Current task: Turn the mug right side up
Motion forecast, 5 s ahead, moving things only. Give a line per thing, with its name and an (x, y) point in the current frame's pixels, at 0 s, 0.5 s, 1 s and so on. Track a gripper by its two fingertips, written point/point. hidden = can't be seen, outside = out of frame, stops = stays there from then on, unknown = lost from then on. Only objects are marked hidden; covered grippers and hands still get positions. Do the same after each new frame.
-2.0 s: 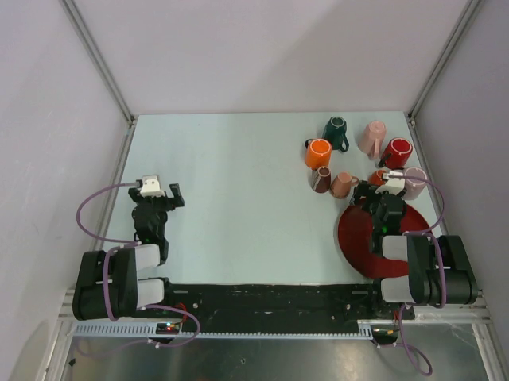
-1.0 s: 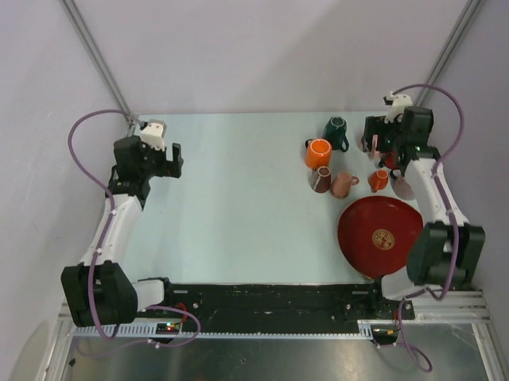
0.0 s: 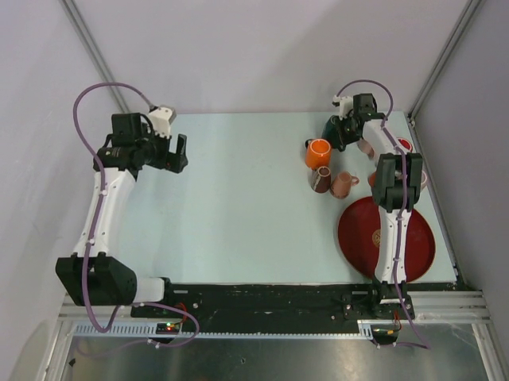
dark green mug: (336, 133) (337, 100) (298, 118) (260, 150) (246, 162) (232, 173) (261, 181) (295, 183) (336, 185) (359, 191) (383, 196)
robot's left gripper: (161, 154)/(187, 162) (176, 136)/(193, 164) (217, 124)/(225, 151) (230, 131)/(240, 155) (237, 148)/(238, 150) (217, 176)/(219, 176) (222, 185)/(223, 185) (225, 184)/(245, 184) (229, 171)/(253, 181) (222, 168)/(246, 180) (217, 165)/(242, 176)
robot's right gripper: (340, 143)/(343, 142) (342, 127)/(345, 127) (299, 123)/(301, 122) (263, 175)/(264, 175) (253, 178)/(264, 176) (260, 179)/(289, 174) (234, 175)/(255, 170) (269, 177)/(270, 177) (379, 190)/(379, 190) (403, 212)/(403, 212) (400, 192)/(412, 201)

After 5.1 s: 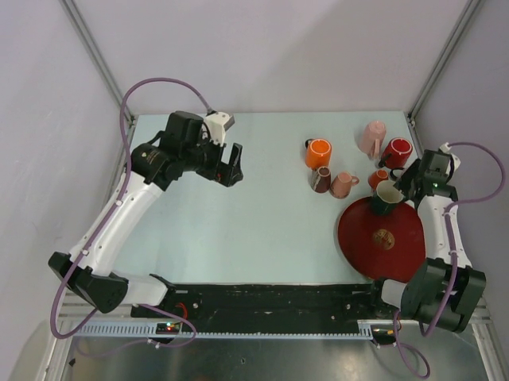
small salmon pink mug: (343, 185) (343, 185) (343, 185) (344, 185) (347, 182) (347, 155) (341, 136) (332, 138) (322, 139) hidden hidden
robot's left gripper: (217, 164)/(242, 176) (213, 160)/(238, 173) (211, 157)/(236, 172) (209, 157)/(234, 172) (208, 156)/(233, 172) (225, 156)/(244, 173) (276, 122)/(283, 143) (318, 137)/(316, 146) (323, 144)/(323, 145) (332, 205)/(332, 206) (357, 227)/(357, 228)
robot's right gripper: (401, 186)/(415, 196) (336, 183)/(359, 173) (332, 188)/(352, 175) (334, 188)/(350, 173) (338, 189)/(347, 179) (350, 148)/(366, 135) (330, 146)/(346, 128) (320, 152)/(333, 131) (324, 153)/(349, 132) (410, 174)/(440, 190) (409, 180)/(438, 197)

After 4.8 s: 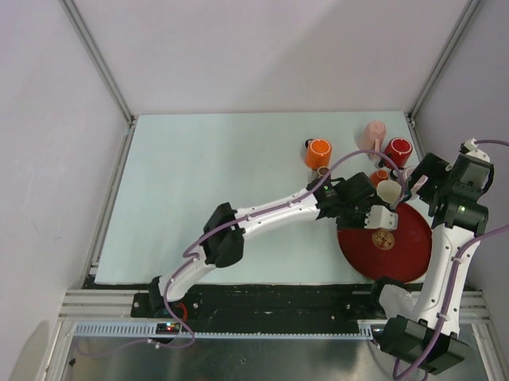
robot's left gripper: (355, 225)/(355, 226) (355, 229)/(355, 230) (358, 210)/(355, 228) (350, 188)/(346, 214) (253, 175)/(261, 198) (227, 177)/(239, 199) (226, 177)/(238, 199) (224, 176)/(236, 198) (216, 180)/(230, 200) (211, 181)/(226, 200) (211, 181)/(225, 200)
robot's right gripper: (409, 180)/(438, 197) (407, 181)/(436, 198) (404, 181)/(433, 197) (393, 180)/(420, 193) (341, 217)/(356, 210) (345, 217)/(352, 213) (354, 211)/(355, 211) (346, 209)/(360, 203) (315, 176)/(340, 167) (310, 171)/(331, 166) (313, 179)/(333, 174)

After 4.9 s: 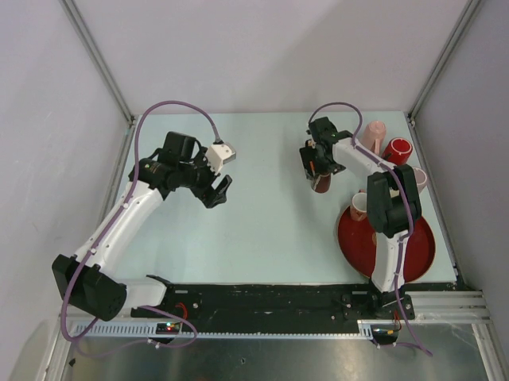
brown striped mug: (321, 179) (313, 164) (306, 148) (299, 145) (273, 138) (249, 136) (281, 162) hidden hidden hidden hidden
robot's left gripper: (211, 181)/(225, 200) (214, 182)/(229, 200) (257, 150)/(267, 172) (292, 159)/(294, 166) (287, 152)/(288, 153) (255, 134)/(256, 133) (270, 159)/(273, 159) (337, 227)/(337, 229) (346, 238)/(345, 240) (342, 234)/(339, 242) (351, 214)/(347, 228)
robot's right gripper: (312, 178)/(333, 173) (315, 179)/(331, 176) (303, 150)/(317, 144) (291, 151)/(302, 143) (296, 142)/(318, 137) (267, 154)/(298, 148) (331, 140)/(363, 144) (398, 158)/(428, 173) (403, 164)/(434, 179) (399, 168)/(430, 181) (395, 167)/(426, 180)

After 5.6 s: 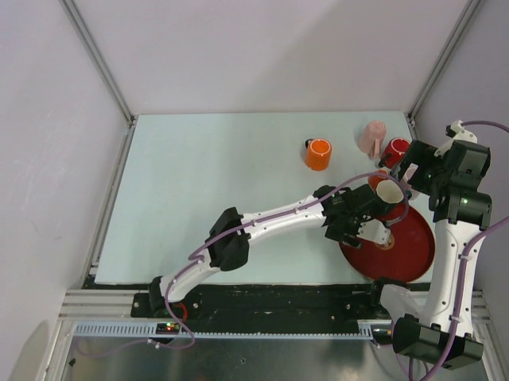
large orange mug: (318, 154) (318, 154) (318, 154) (318, 156) (318, 163) (312, 187) (311, 191) (314, 190) (309, 184) (296, 157) (277, 158)
robot's left gripper: (346, 210)/(337, 234) (316, 185)/(311, 216) (227, 179)/(240, 201) (220, 183)/(234, 203) (221, 183)/(235, 202) (222, 183)/(236, 203) (219, 181)/(234, 200) (218, 180)/(233, 199) (222, 182)/(236, 200) (225, 144)/(242, 165) (229, 131)/(239, 167)
robot's right gripper: (395, 168)/(426, 180) (376, 165)/(406, 169) (319, 144)/(345, 140) (306, 147)/(329, 140) (309, 158)/(329, 150) (298, 187)/(319, 172) (291, 190)/(306, 172) (297, 189)/(307, 176) (297, 179)/(299, 178) (287, 116)/(289, 115) (262, 132)/(263, 130)

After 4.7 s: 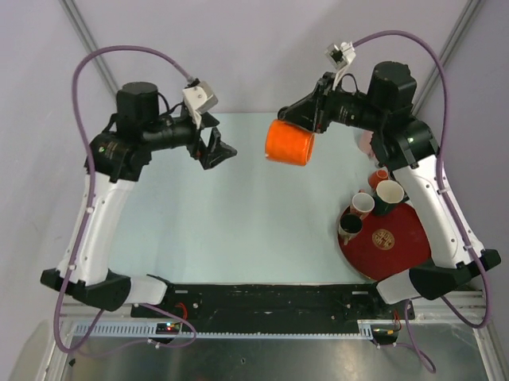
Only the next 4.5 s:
large orange mug: (289, 142) (272, 166) (261, 183) (248, 171) (223, 158) (232, 161) (267, 162) (331, 186) (398, 216) (421, 226)
robot's left gripper: (220, 124)/(236, 151) (234, 138)/(241, 178) (245, 148)/(249, 180) (243, 164)/(244, 165) (210, 164)/(210, 164) (213, 165)/(213, 165) (206, 169)/(228, 168) (191, 159)/(221, 170) (191, 172)/(220, 186) (186, 170)/(216, 184)
robot's right gripper: (280, 114)/(282, 112) (259, 140)/(258, 137) (244, 154)/(243, 151) (240, 127)/(259, 115) (219, 162)/(251, 147) (236, 149)/(238, 148) (278, 158)/(281, 157) (411, 167)/(413, 169) (436, 242)/(437, 244) (426, 240)/(426, 243)

